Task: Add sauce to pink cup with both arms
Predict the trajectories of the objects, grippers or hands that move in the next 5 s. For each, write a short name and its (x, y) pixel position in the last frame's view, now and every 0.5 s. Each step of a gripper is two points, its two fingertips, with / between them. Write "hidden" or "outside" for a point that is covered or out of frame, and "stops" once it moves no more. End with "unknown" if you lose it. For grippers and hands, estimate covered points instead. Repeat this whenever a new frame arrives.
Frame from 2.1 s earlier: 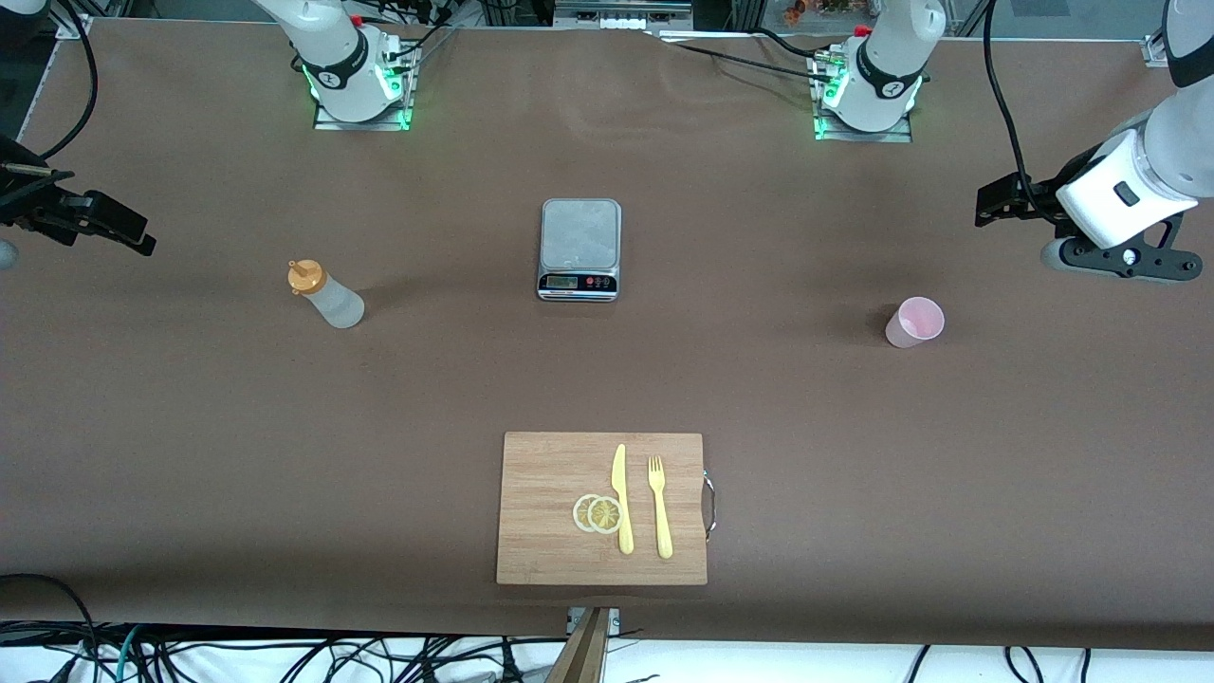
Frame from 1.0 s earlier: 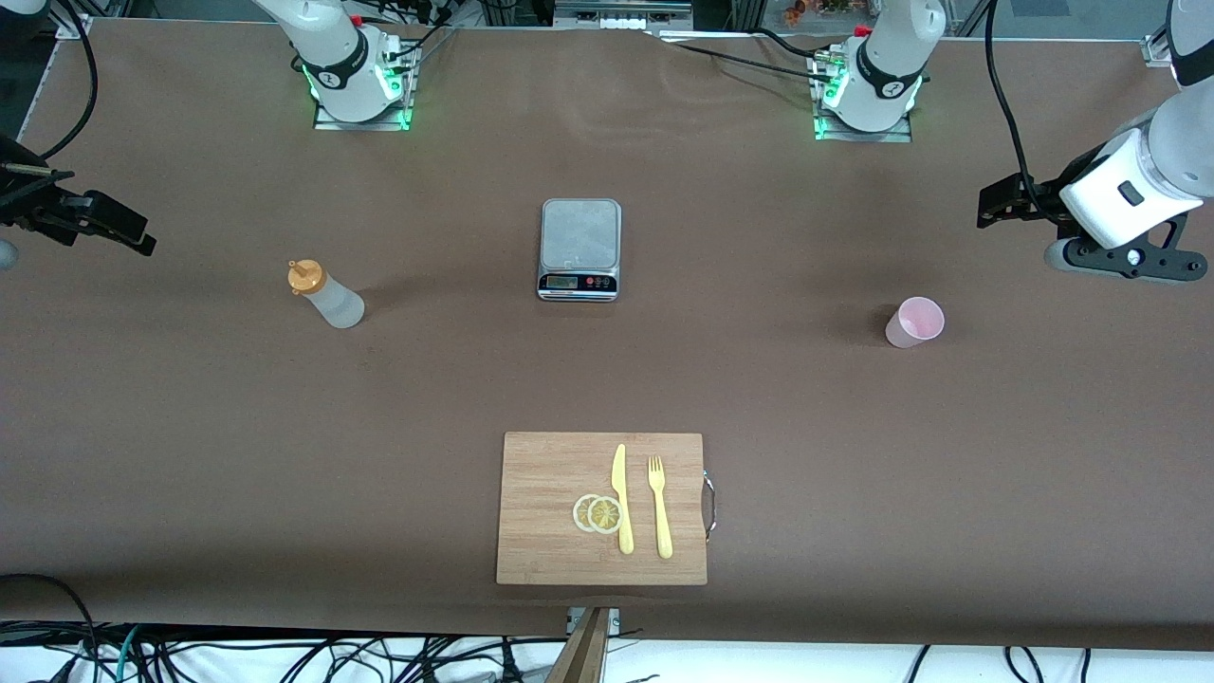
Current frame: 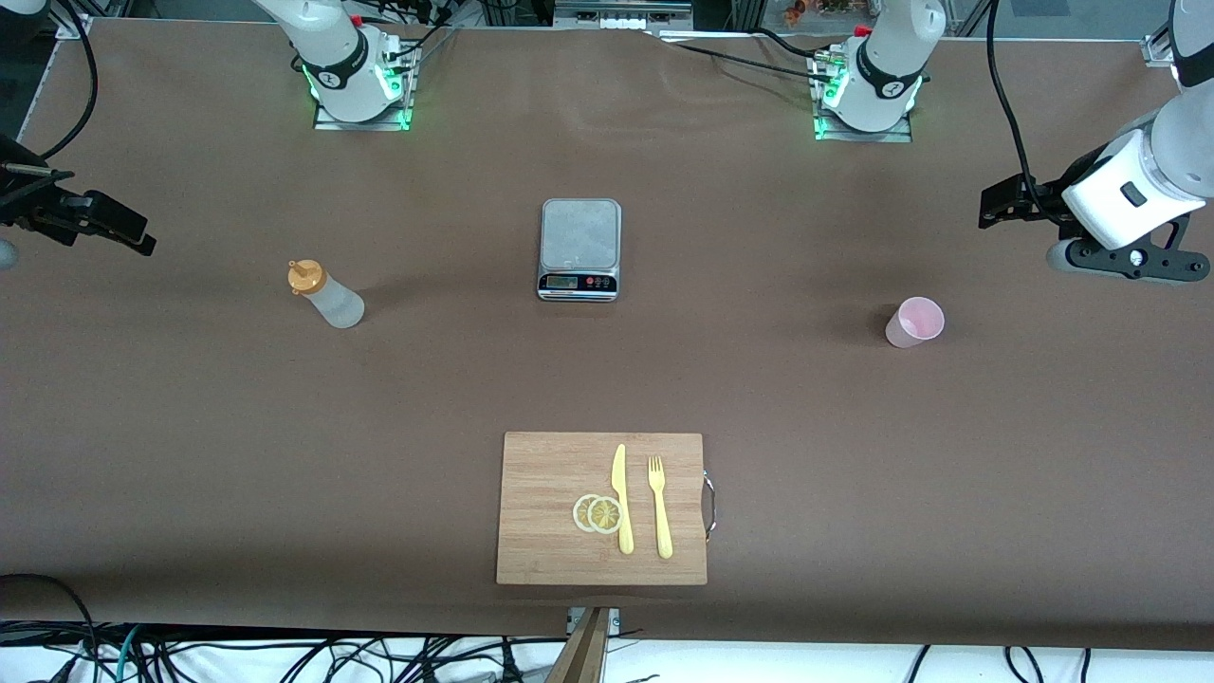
pink cup: (914, 323) (914, 323) (914, 323) (914, 323) (914, 323) (914, 323) (914, 323) (914, 323) (913, 324) (908, 330) (864, 330)
robot's left gripper: (984, 220)/(1057, 230) (984, 220)/(1057, 230) (986, 231)/(1059, 241) (993, 246)/(1064, 253) (977, 293)/(1039, 297) (954, 313)/(1009, 316) (935, 320)/(986, 322) (923, 329)/(972, 332) (925, 330)/(958, 332) (930, 331)/(932, 331) (890, 332)/(892, 333)

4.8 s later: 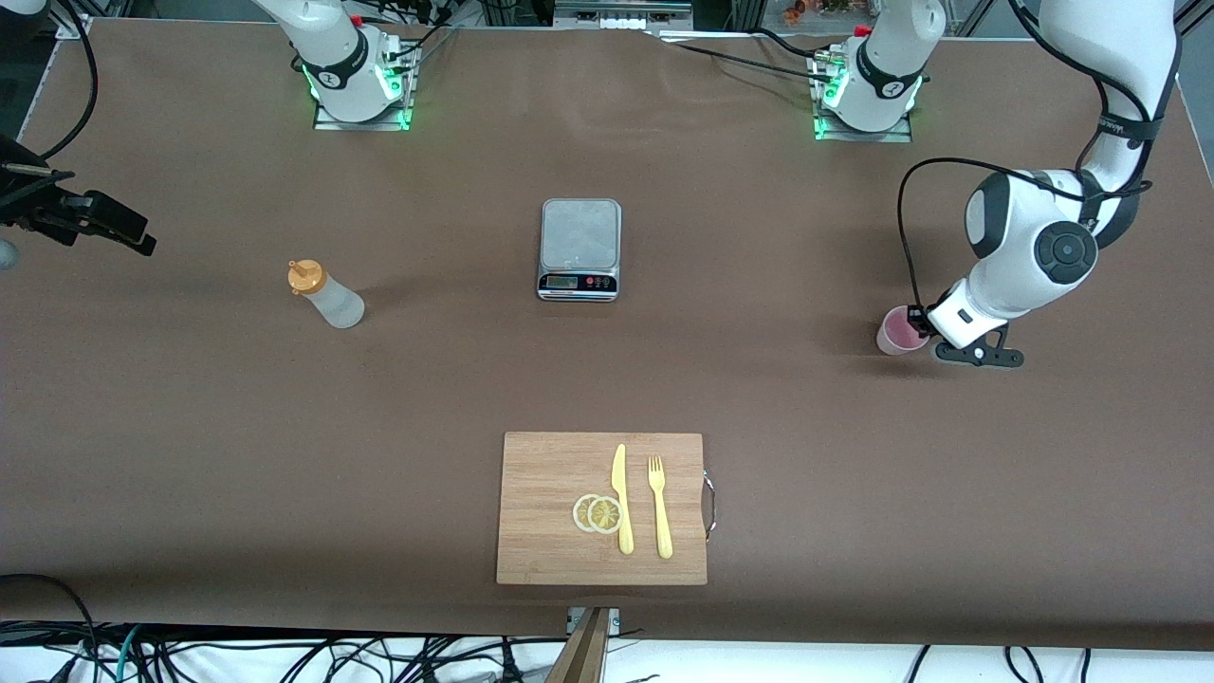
pink cup: (903, 330) (820, 326) (732, 293) (643, 261) (584, 238) stops
robot's left gripper: (922, 332)/(924, 332) (841, 331)/(843, 332) (702, 278)/(704, 279) (621, 241)/(623, 242) (599, 233)/(601, 233) (584, 232)/(604, 238) (605, 213)/(665, 224) (814, 257)/(879, 251) (979, 247)/(1047, 248) (993, 234)/(1063, 238) (993, 231)/(1063, 235)
robot's right gripper: (76, 239)/(148, 249) (76, 239)/(148, 249) (76, 239)/(148, 249) (77, 239)/(149, 249) (78, 241)/(150, 250) (126, 266)/(195, 272) (170, 305)/(226, 280) (203, 332)/(226, 285) (263, 330)/(265, 277) (310, 320)/(305, 272) (331, 320)/(326, 273)

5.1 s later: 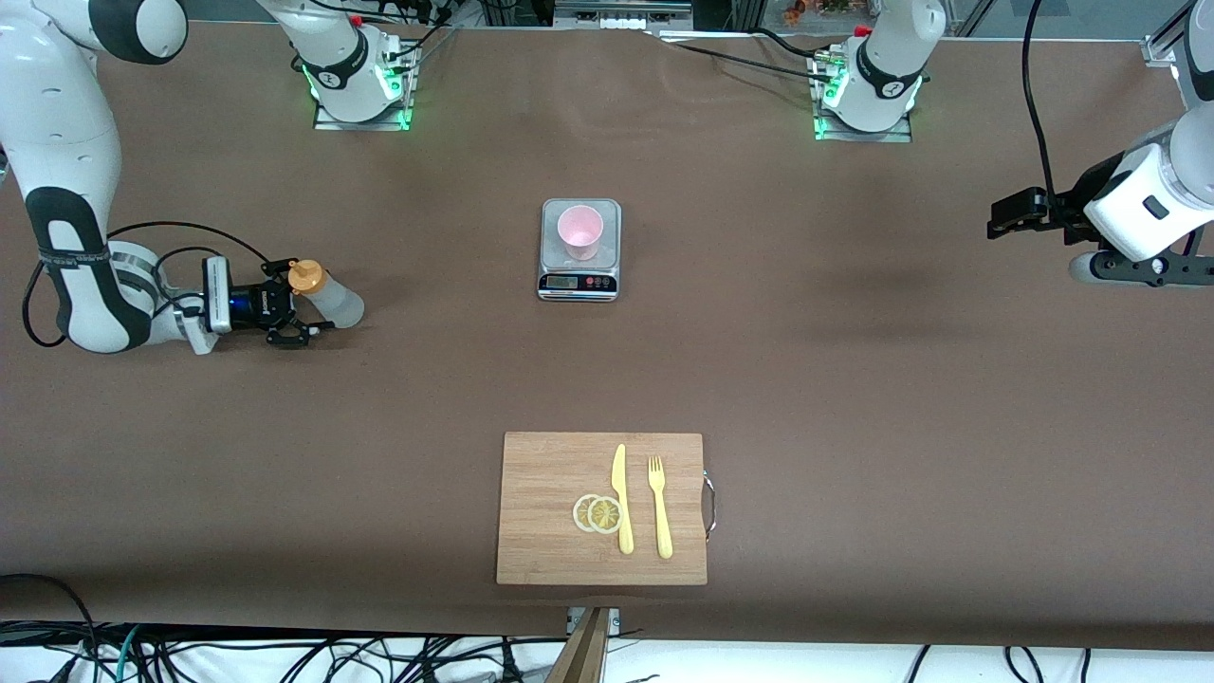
sauce bottle with orange cap: (328, 296) (330, 304) (343, 311) (371, 317) (400, 321) (447, 286) (494, 252) (496, 241) stops
robot's right gripper: (334, 321)/(329, 274) (361, 323)/(354, 280) (364, 319)/(360, 300) (374, 331)/(369, 314) (417, 316)/(413, 299) (456, 294)/(452, 277) (471, 261)/(468, 244) (477, 245)/(474, 228) (479, 244)/(477, 227) stops

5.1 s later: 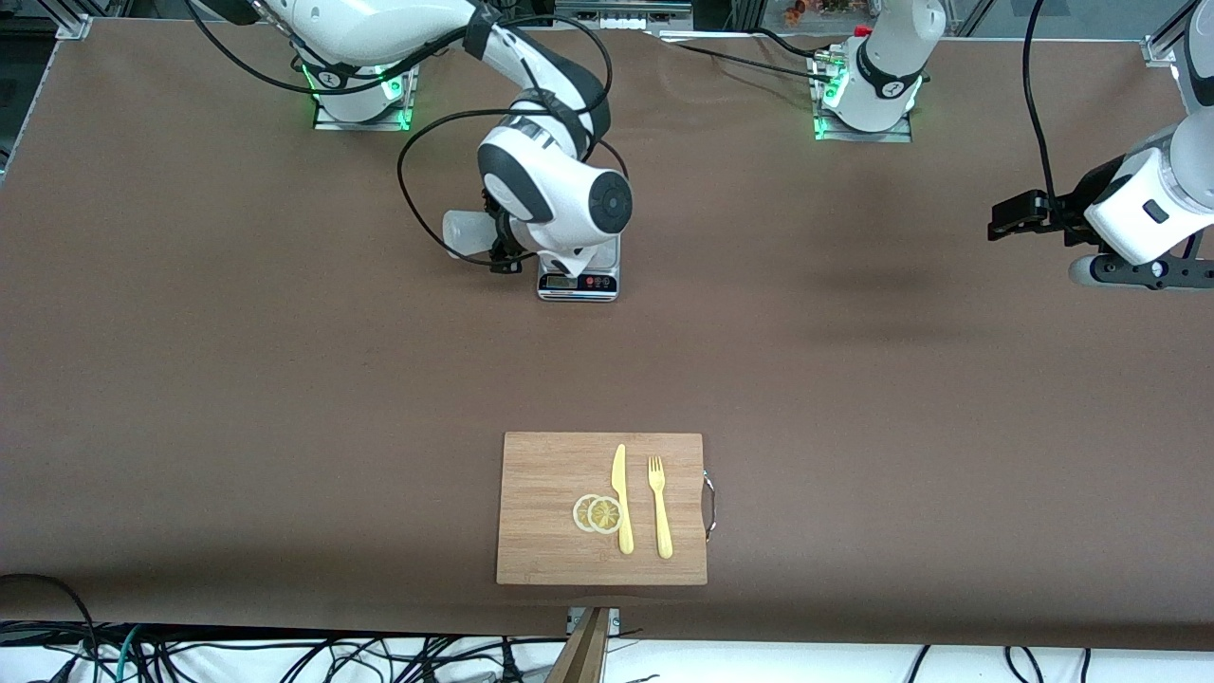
sauce bottle with orange cap: (497, 231) (504, 252) (436, 273) (365, 294) (325, 298) stops
robot's right gripper: (483, 243)/(481, 225) (477, 270)/(473, 253) (457, 305)/(451, 288) (393, 312)/(385, 296) (355, 298)/(348, 282) (362, 302)/(357, 287) (351, 310)/(337, 276) (317, 319)/(297, 274) (241, 325)/(226, 271) (205, 315)/(217, 257) (198, 290)/(241, 245)

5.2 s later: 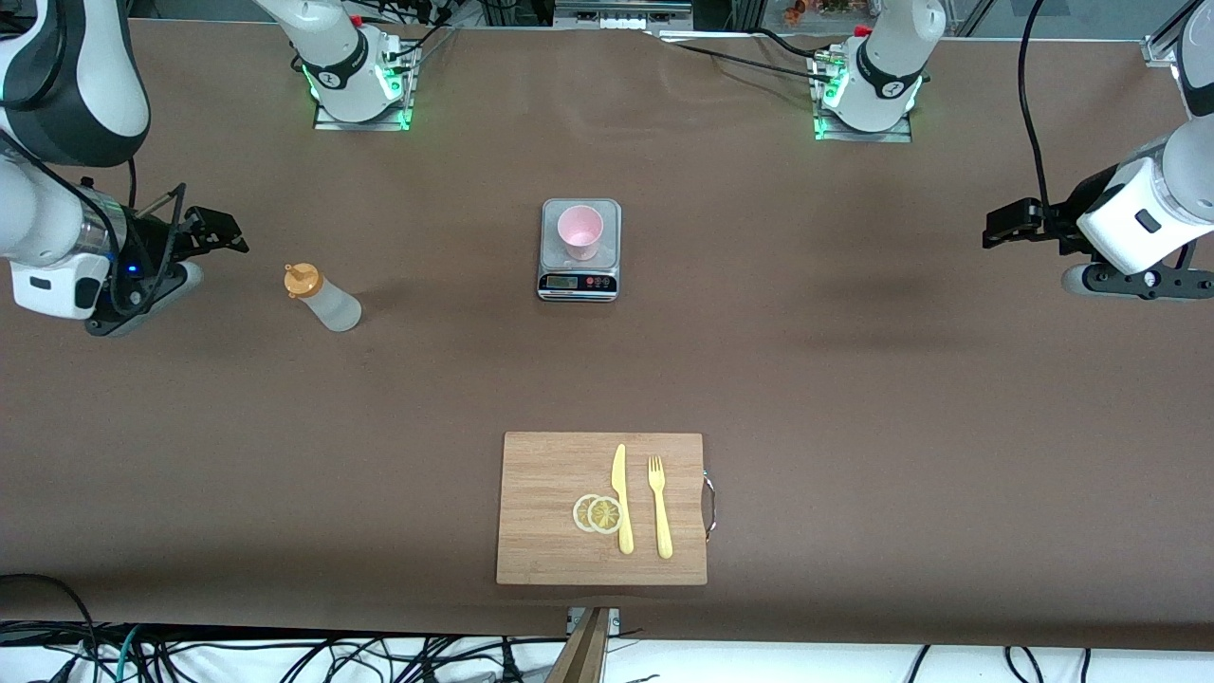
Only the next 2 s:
robot's right gripper: (188, 283)/(241, 248) (165, 272)/(232, 269) (115, 245)/(186, 249) (72, 223)/(144, 232) (69, 233)/(141, 242)

